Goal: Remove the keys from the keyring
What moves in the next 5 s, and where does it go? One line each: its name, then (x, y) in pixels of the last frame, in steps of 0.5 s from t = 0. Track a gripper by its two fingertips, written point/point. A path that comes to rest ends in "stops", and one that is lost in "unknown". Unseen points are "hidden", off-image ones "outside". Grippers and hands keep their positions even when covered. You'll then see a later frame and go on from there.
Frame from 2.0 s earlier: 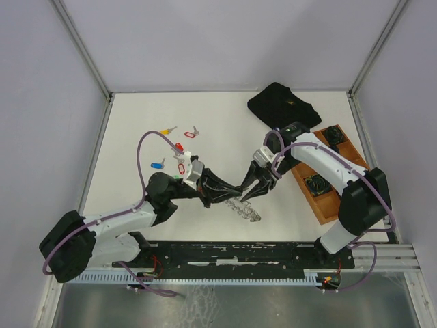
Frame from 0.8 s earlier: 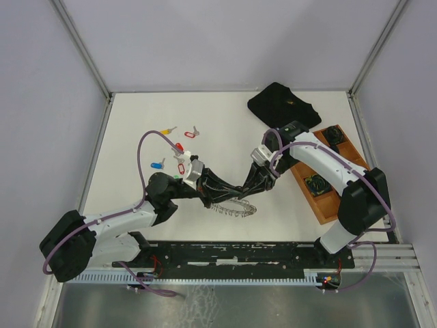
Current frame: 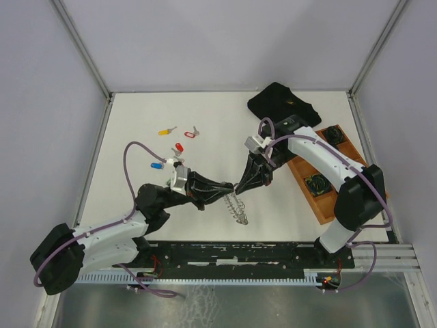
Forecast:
metal keyring disc with wire loops: (236, 206) (235, 204) (231, 200) (225, 196) (219, 190) (223, 178) (227, 182) (232, 182) (235, 179) (227, 168) (219, 152)
key with black tag: (228, 185) (227, 183) (227, 180) (226, 176) (225, 172) (220, 170) (215, 169) (194, 163) (172, 163) (174, 162) (177, 163)
robot's left gripper: (233, 188)/(233, 188) (232, 185)/(232, 185) (233, 183)/(233, 183) (234, 181)/(234, 181) (228, 176)/(228, 176) (223, 172)/(223, 172) (219, 171)/(219, 171) (196, 164)/(196, 164) (174, 166)/(174, 166) (165, 166)/(169, 161) (161, 164)/(171, 154)
robot's right gripper: (236, 191)/(236, 191) (234, 188)/(234, 188) (235, 186)/(235, 186) (234, 185)/(234, 185) (227, 177)/(227, 177) (227, 167)/(227, 167) (228, 166)/(228, 166) (234, 166)/(234, 166) (236, 165)/(236, 165) (233, 157)/(233, 157) (227, 132)/(227, 132)

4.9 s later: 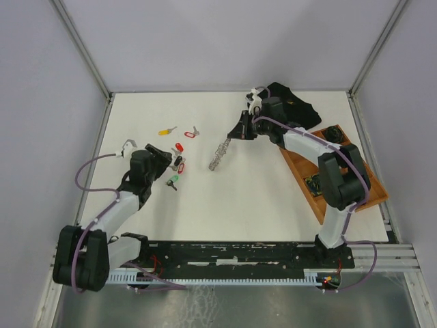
metal keyring disc with wire loops: (219, 154) (215, 146) (211, 144) stops
robot's left gripper: (161, 165)/(169, 154) (162, 169)/(174, 163) (161, 170)/(173, 165) (162, 173)/(175, 167) (164, 161)/(177, 158) (141, 139)/(160, 145) (144, 145)/(164, 157) (150, 150)/(168, 161) stops
robot's right gripper: (229, 136)/(229, 136) (225, 129)/(226, 129) (228, 130)/(232, 131) (235, 128)/(240, 124) (271, 122)/(288, 104) (285, 118)/(306, 102) (296, 120)/(320, 106) (298, 127)/(323, 113) stops

